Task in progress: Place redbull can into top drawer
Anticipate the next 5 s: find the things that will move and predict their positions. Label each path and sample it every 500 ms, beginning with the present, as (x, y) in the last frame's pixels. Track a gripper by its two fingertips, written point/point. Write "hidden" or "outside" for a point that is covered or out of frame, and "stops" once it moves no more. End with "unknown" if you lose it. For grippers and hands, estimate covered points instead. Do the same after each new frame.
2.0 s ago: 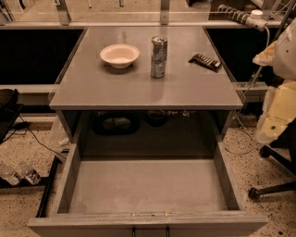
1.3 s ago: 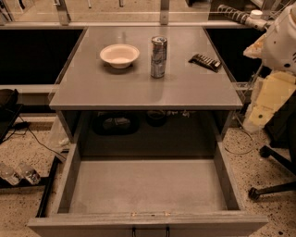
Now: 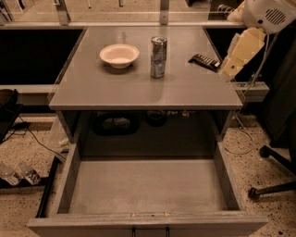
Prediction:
robot gripper: (224, 79)/(228, 19) (201, 75)/(217, 27) (182, 69)/(203, 31) (178, 67)/(200, 32) (174, 66)/(197, 32) (169, 64)/(192, 33) (161, 62)/(185, 36) (151, 64)/(171, 36) (142, 68)/(159, 38) (144, 63)/(154, 43) (146, 58)/(151, 49)

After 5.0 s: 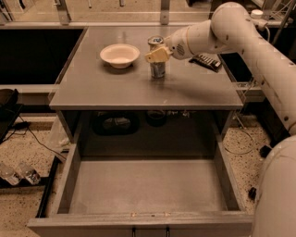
silver and blue Red Bull can: (157, 57) (157, 57) (161, 57) (168, 57) (180, 59) (190, 67) (197, 88) (190, 110) (183, 123) (176, 134) (168, 146)
robot gripper: (146, 58)/(151, 49) (146, 58)/(151, 49) (149, 57)/(155, 48) (157, 57)/(163, 48) (168, 59)/(175, 48) (177, 67)/(185, 56) (183, 87)/(192, 75) (177, 109)/(187, 97) (170, 121)/(181, 110) (163, 132)/(175, 122) (156, 144)/(168, 134)

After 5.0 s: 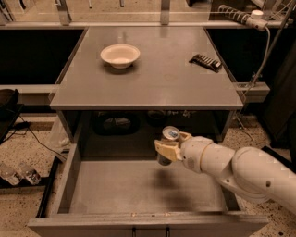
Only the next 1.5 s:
silver and blue Red Bull can: (168, 146) (163, 151) (160, 152) (160, 152)
robot gripper: (156, 144)/(168, 134) (151, 149)/(165, 138) (149, 151)/(162, 140) (149, 151)/(162, 140)

